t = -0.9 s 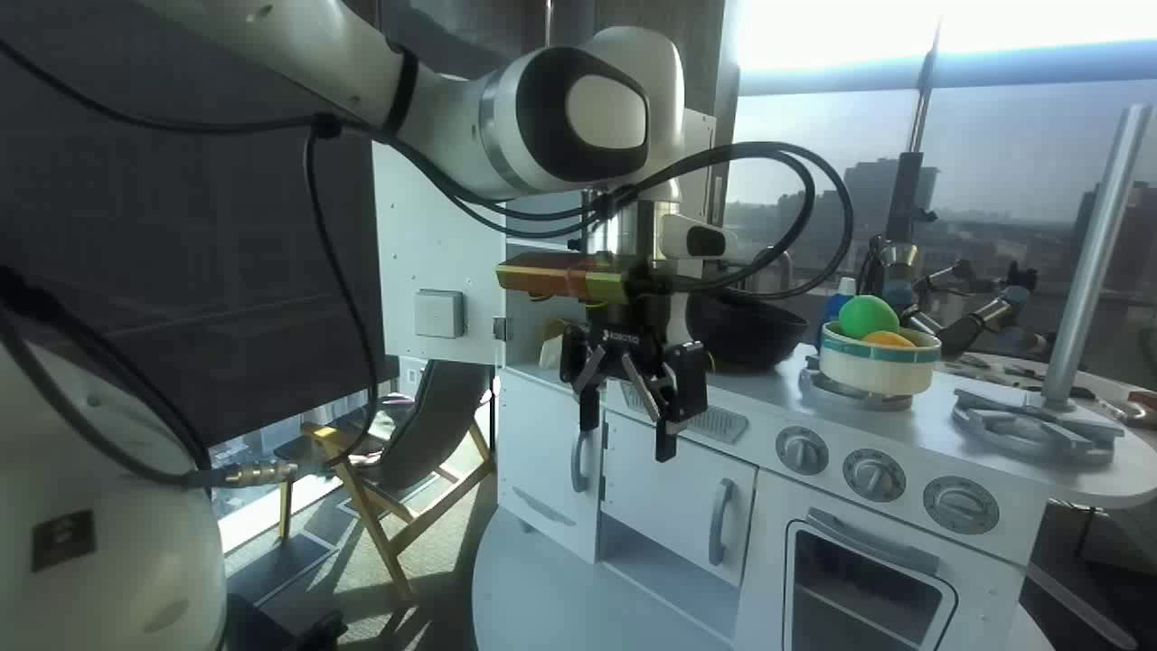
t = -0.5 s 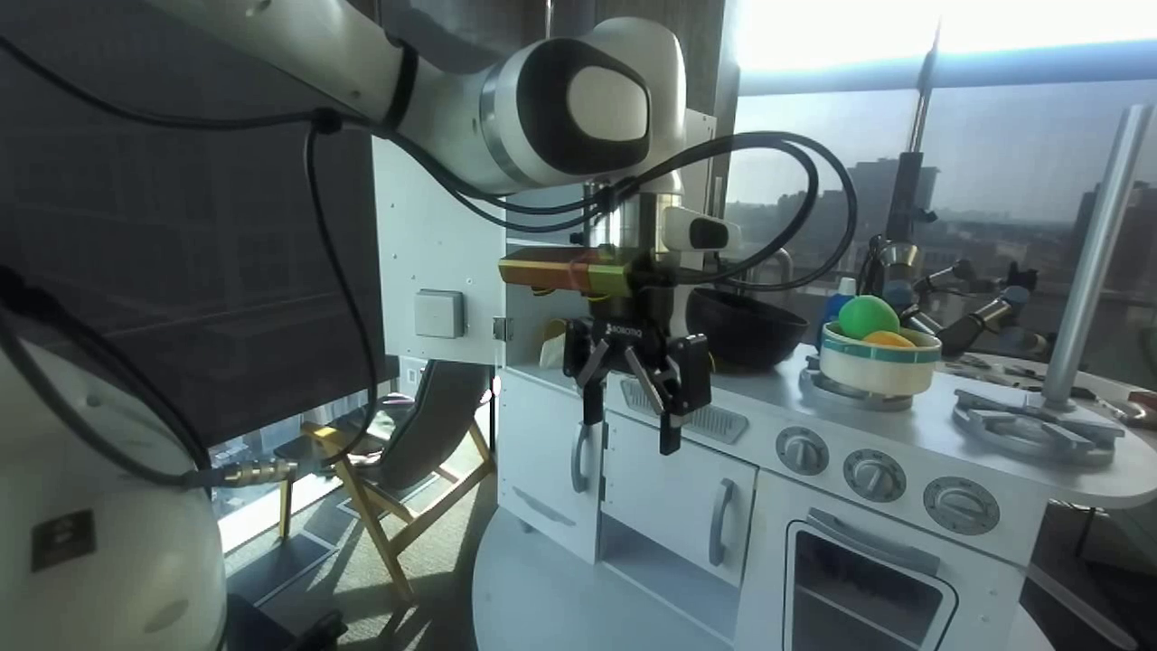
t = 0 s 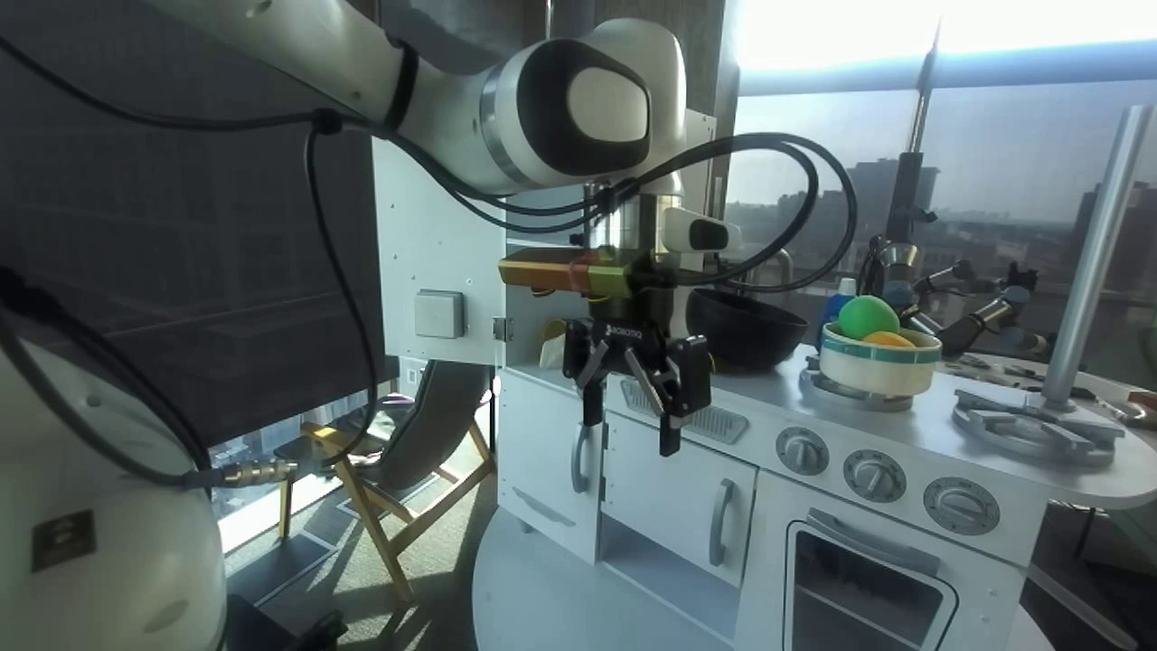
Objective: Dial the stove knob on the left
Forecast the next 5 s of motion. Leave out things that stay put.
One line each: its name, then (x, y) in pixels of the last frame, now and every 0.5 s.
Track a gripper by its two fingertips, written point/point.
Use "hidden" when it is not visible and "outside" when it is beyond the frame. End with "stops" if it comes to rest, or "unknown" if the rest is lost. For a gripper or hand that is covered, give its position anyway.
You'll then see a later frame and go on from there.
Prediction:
gripper: (671, 452)/(598, 427) (706, 527)/(633, 484) (775, 533)/(712, 471) (812, 506)/(749, 444) (815, 514)/(745, 459) (810, 481)/(741, 437) (786, 477)/(728, 424) (793, 465)/(734, 413) (823, 462)/(757, 416) (829, 472)/(771, 436) (813, 466)/(783, 450)

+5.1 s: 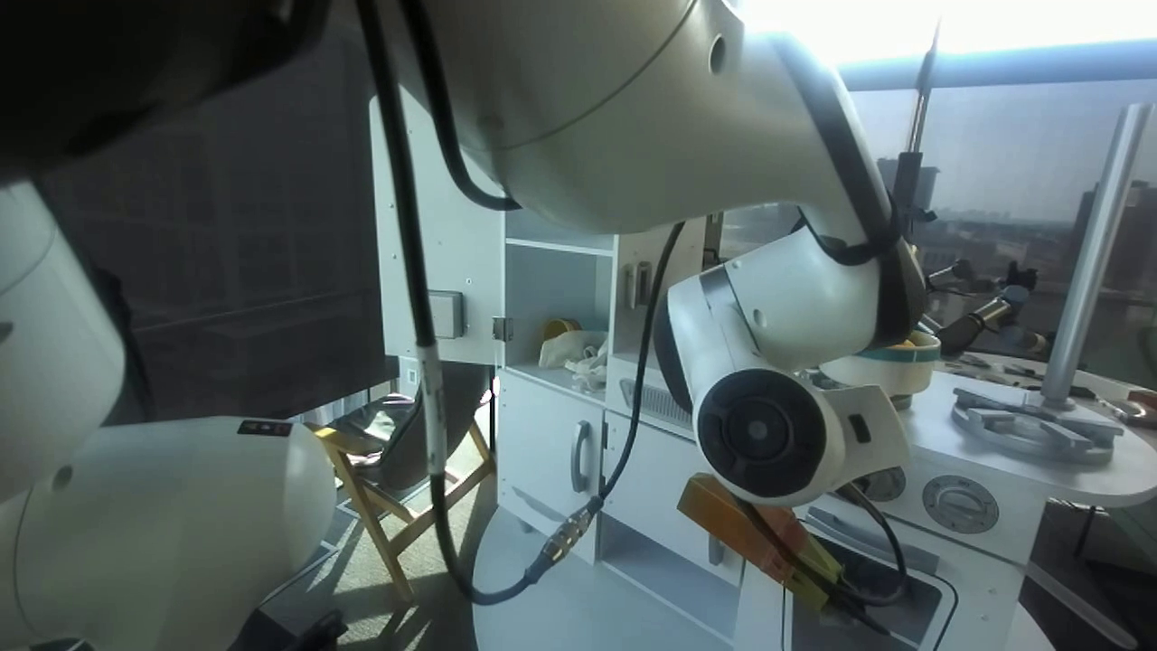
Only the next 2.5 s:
gripper: (812, 466)/(782, 450) (812, 463)/(781, 451) (816, 463)/(783, 455) (822, 458)/(790, 453) (883, 446)/(811, 446) (855, 499)/(770, 493)

